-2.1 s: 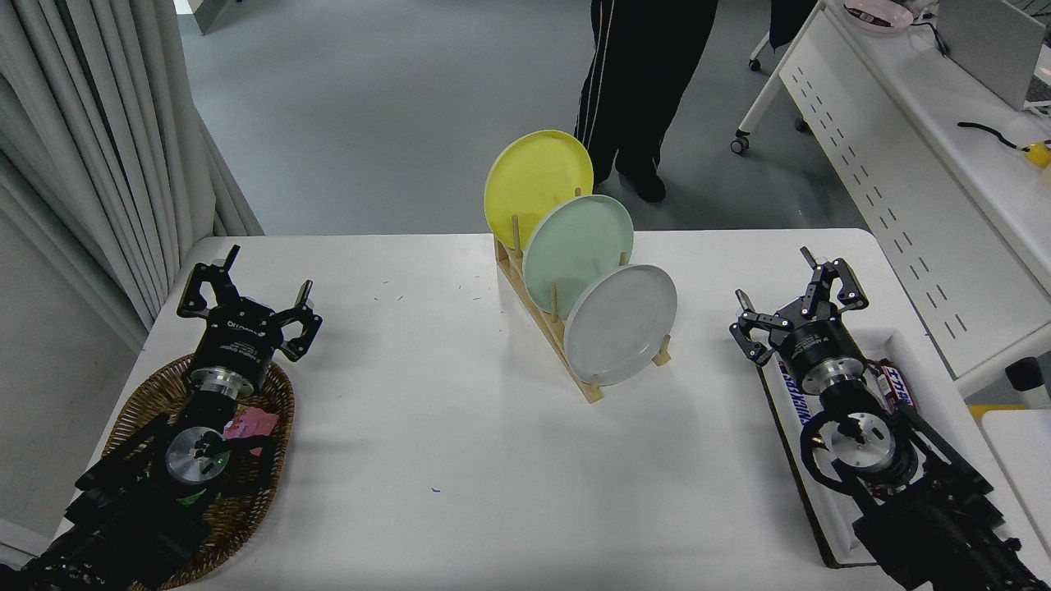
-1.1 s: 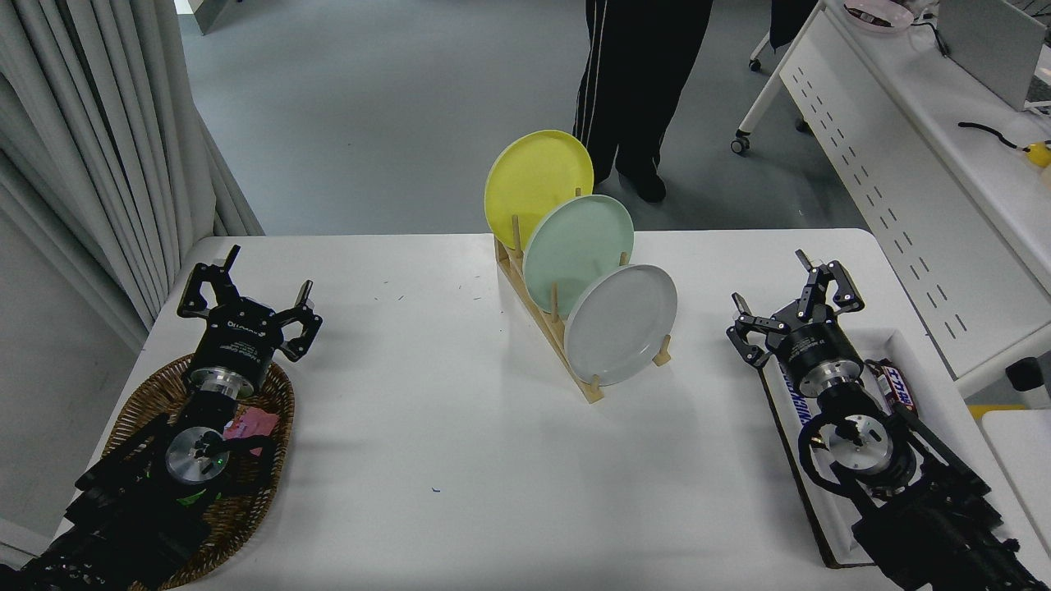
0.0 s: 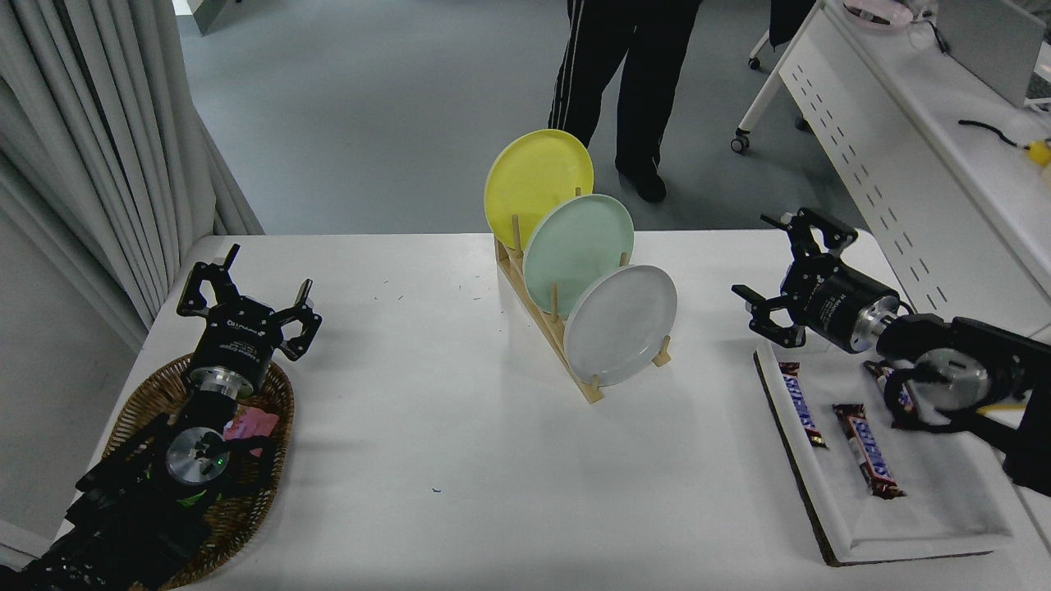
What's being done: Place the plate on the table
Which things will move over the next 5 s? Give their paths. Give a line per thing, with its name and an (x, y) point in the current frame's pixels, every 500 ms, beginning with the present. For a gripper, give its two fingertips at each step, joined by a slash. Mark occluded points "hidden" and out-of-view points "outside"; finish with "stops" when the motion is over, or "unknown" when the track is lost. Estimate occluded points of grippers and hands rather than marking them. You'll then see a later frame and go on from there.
robot's right gripper: (771, 212)/(743, 277) (737, 199)/(722, 271) (675, 222)/(681, 289) (631, 219)/(639, 285) (612, 237)/(617, 292) (626, 228)/(630, 265) (626, 232)/(630, 264) (623, 242)/(626, 266) (622, 250)/(624, 265) (621, 256)/(623, 265) (620, 259)/(620, 260)

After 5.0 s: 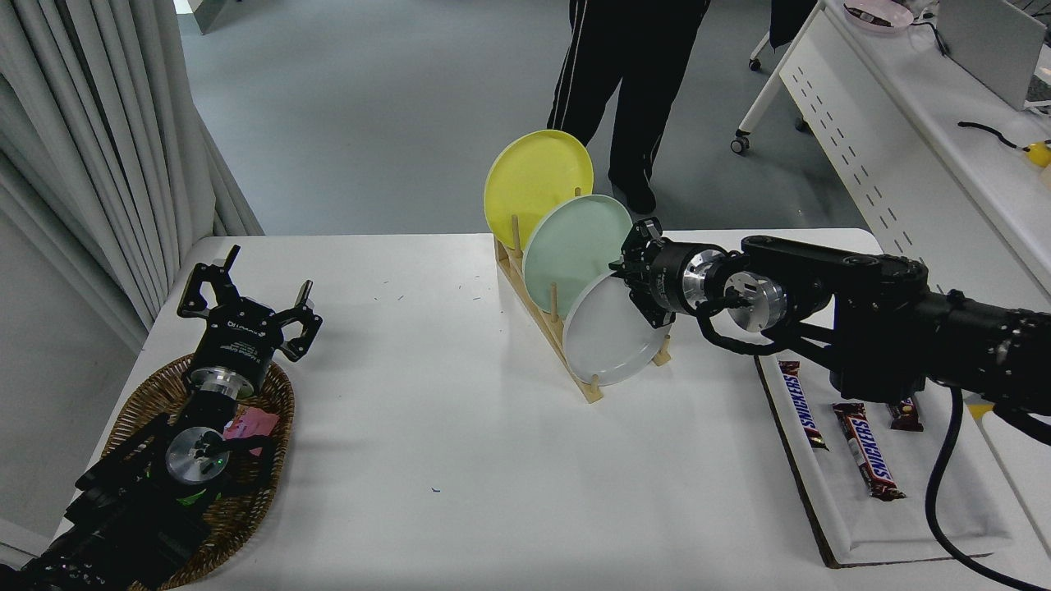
grey plate: (619, 325) (614, 319) (587, 251) (544, 218) (511, 281) (489, 390) (513, 472) (539, 502) (551, 509) (556, 511) (559, 507)
robot's right gripper: (620, 259)/(620, 259) (617, 251)/(617, 251) (607, 179)/(607, 179) (575, 124)/(575, 124) (535, 182)/(535, 182) (508, 297)/(508, 297) (550, 397)/(550, 397) (581, 429)/(581, 429) (595, 449)/(595, 449) (599, 451)/(599, 451) (604, 446)/(604, 446)

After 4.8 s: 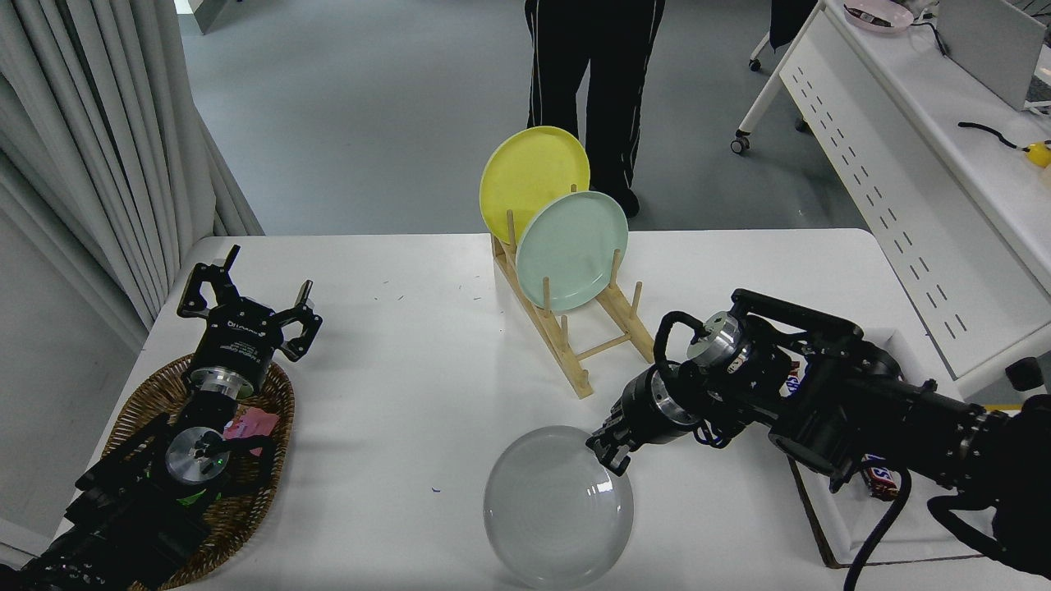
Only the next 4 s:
robot's right gripper: (601, 447)/(601, 447) (610, 432)/(596, 458) (601, 405)/(573, 459) (516, 337)/(487, 396) (479, 219)/(444, 287) (624, 66)/(570, 131) (782, 141)/(717, 181) (814, 214)/(748, 249) (838, 233)/(770, 266)

